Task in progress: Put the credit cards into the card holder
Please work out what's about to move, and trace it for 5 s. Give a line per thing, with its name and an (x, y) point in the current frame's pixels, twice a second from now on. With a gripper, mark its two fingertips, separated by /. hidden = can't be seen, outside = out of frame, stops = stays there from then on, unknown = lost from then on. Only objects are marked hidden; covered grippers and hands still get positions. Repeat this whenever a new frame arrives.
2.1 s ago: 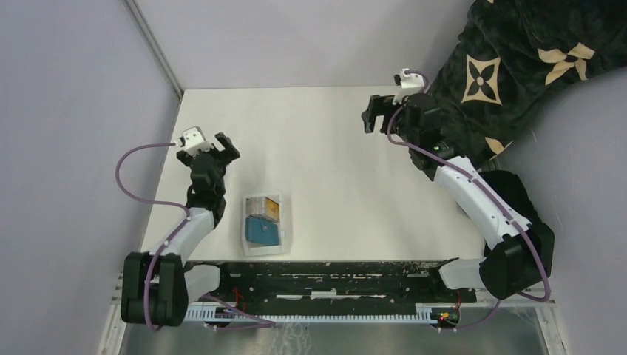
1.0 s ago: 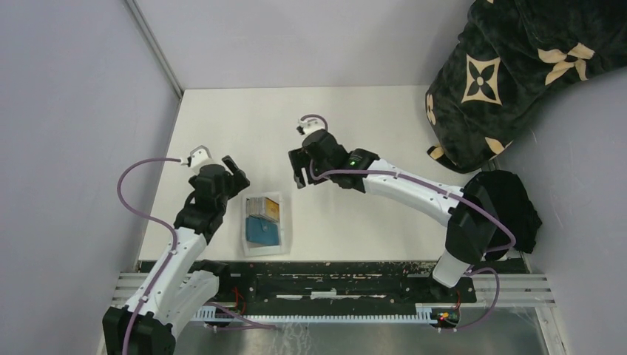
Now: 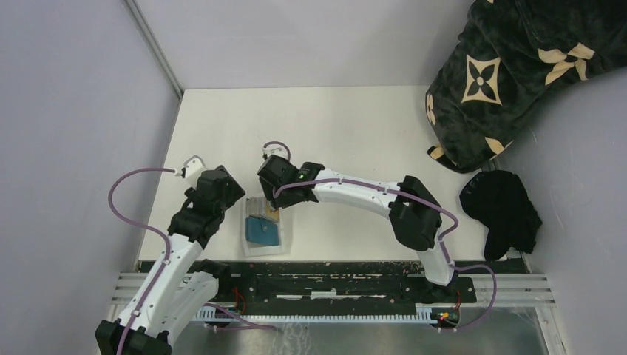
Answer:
clear plastic tray: (265, 225) (271, 225) (276, 223) (282, 201) (290, 174) (295, 173) (303, 174) (310, 172) stops
blue card holder: (263, 231) (270, 233) (278, 232) (283, 208) (289, 179) (295, 178) (302, 178) (309, 177) stops
gold credit card: (272, 209) (275, 210) (279, 208) (285, 186) (293, 160) (298, 160) (306, 161) (312, 159) stops
stack of grey cards: (257, 207) (260, 211) (263, 211) (270, 189) (279, 160) (285, 160) (292, 161) (298, 160) stops
robot's left gripper: (217, 198)/(236, 185) (217, 199)/(235, 185) (217, 199)/(235, 186) (223, 196)/(241, 183) (233, 195)/(251, 183) (253, 190)/(270, 180) (262, 185)/(280, 177) (267, 180)/(286, 172) (268, 176)/(287, 169) stops
robot's right gripper: (273, 205)/(290, 198) (278, 209)/(289, 204) (284, 200)/(287, 199) (288, 175)/(291, 174) (297, 153)/(300, 152) (300, 151)/(303, 150) (311, 152)/(317, 151) (312, 152)/(329, 147) (314, 145)/(339, 134) (311, 147)/(332, 136) (308, 171)/(326, 157)

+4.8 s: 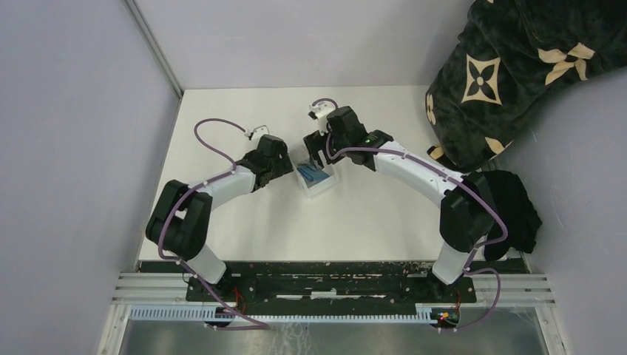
robot's left gripper: (269, 172)/(288, 165) (271, 170)/(289, 163) (271, 170)/(290, 163) (269, 172)/(289, 165) (269, 172)/(288, 165) (269, 171)/(289, 165) (268, 173)/(288, 166) (265, 171)/(284, 162) (264, 169)/(283, 157) (280, 174)/(297, 165) (281, 192)/(298, 183)
robot's right gripper: (311, 162)/(329, 149) (304, 182)/(321, 166) (310, 180)/(326, 164) (312, 182)/(326, 166) (312, 183)/(325, 168) (312, 179)/(321, 168) (319, 169)/(319, 169) (319, 163)/(319, 163) (328, 158)/(328, 157) (364, 181)/(365, 181) (354, 206)/(358, 204)

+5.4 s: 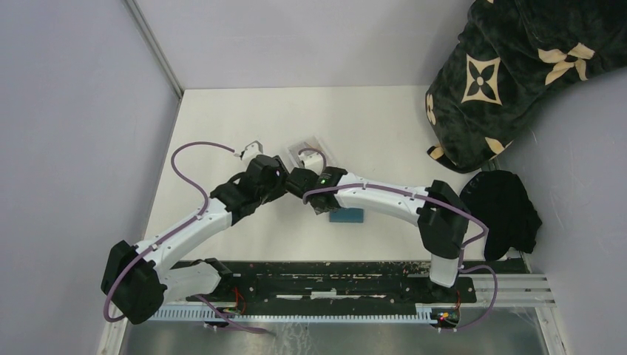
robot's left gripper: (277, 189)/(294, 180) (296, 209)/(313, 203) (314, 231)/(328, 229) (324, 224)/(339, 222) (318, 219)/(334, 217) (313, 215)/(329, 212) (302, 215)/(318, 212) (306, 220)/(321, 216) (311, 221)/(326, 217) stops
robot's right gripper: (327, 203)/(344, 196) (357, 190)/(373, 184) (365, 187)/(367, 186) (358, 193)/(358, 193) (362, 204)/(362, 204) (361, 209)/(363, 208) (353, 199)/(366, 196) (344, 206)/(356, 201) (344, 208)/(356, 202) (344, 210)/(355, 205) (345, 210)/(352, 208)

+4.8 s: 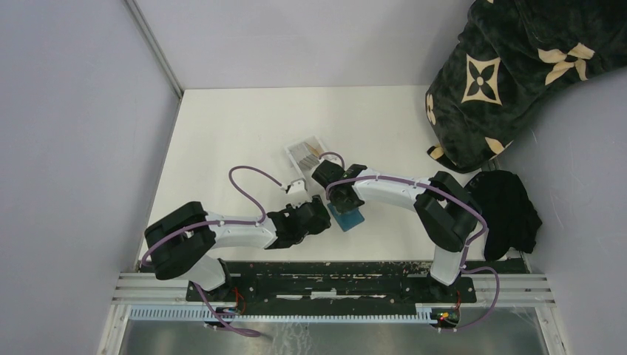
blue card holder: (346, 213) (347, 214) (351, 217) (354, 220) (354, 217) (359, 215) stops
robot's left gripper: (313, 220)/(328, 216) (316, 218)/(332, 213) (321, 215)/(338, 211) (330, 213)/(345, 208) (328, 214)/(343, 210) (326, 216)/(342, 212) (325, 216)/(341, 213) (325, 216)/(341, 213) (318, 218)/(334, 215) (308, 211)/(325, 207) (283, 196)/(302, 189)
robot's right gripper: (344, 211)/(355, 206) (347, 210)/(351, 209) (354, 214)/(355, 213) (357, 214)/(357, 213) (366, 203)/(367, 204) (372, 203)/(377, 203) (379, 205)/(385, 205) (382, 208)/(388, 209) (381, 207)/(390, 207) (373, 184)/(383, 184) (347, 143)/(361, 141)

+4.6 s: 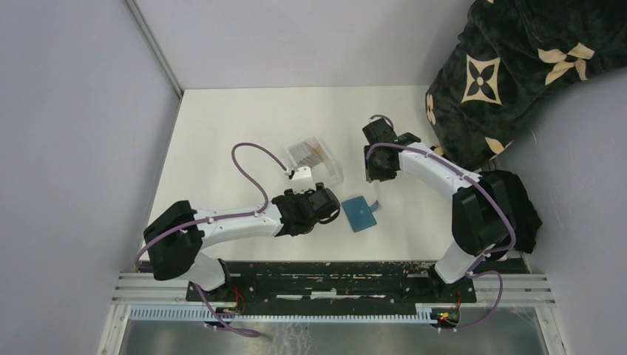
robot's left gripper: (304, 208)/(322, 204) (273, 196)/(292, 188) (263, 194)/(281, 184) (265, 191)/(281, 182) (271, 189)/(285, 179) (273, 185)/(288, 176) stops
robot's right gripper: (370, 180)/(380, 179) (331, 137)/(355, 135) (296, 132)/(316, 125) (305, 149)/(317, 144) (302, 150)/(314, 145) (304, 148)/(315, 147) (304, 148)/(310, 148) (306, 147)/(310, 147) (309, 147)/(312, 147) (313, 145)/(316, 144) (307, 149)/(318, 147)

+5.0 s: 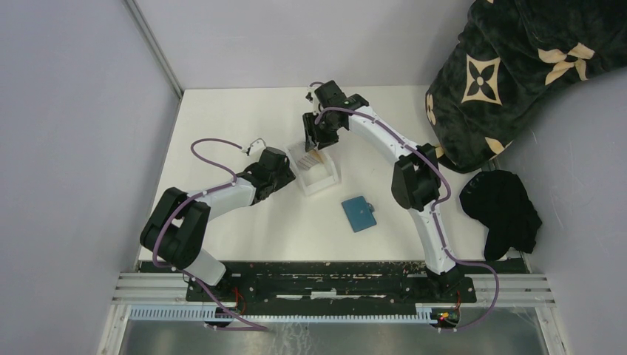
gold credit card: (317, 155) (317, 155) (316, 156) (315, 156) (315, 156) (315, 154) (316, 156) (318, 158) (318, 173) (318, 190) (316, 192)
robot's left gripper: (277, 182)/(291, 173) (278, 182)/(291, 174) (277, 182)/(291, 174) (277, 184)/(291, 177) (277, 184)/(291, 177) (277, 184)/(291, 177) (275, 182)/(289, 174) (270, 170)/(285, 162) (298, 170)/(312, 170) (310, 186)/(319, 188) (311, 190)/(319, 192)
robot's right gripper: (306, 150)/(318, 148) (302, 153)/(313, 151) (302, 157)/(313, 155) (301, 154)/(309, 153) (304, 153)/(307, 153) (306, 150)/(308, 150) (315, 148)/(315, 148) (322, 143)/(322, 143) (331, 174)/(331, 174) (328, 182)/(328, 182) (328, 183)/(328, 183)

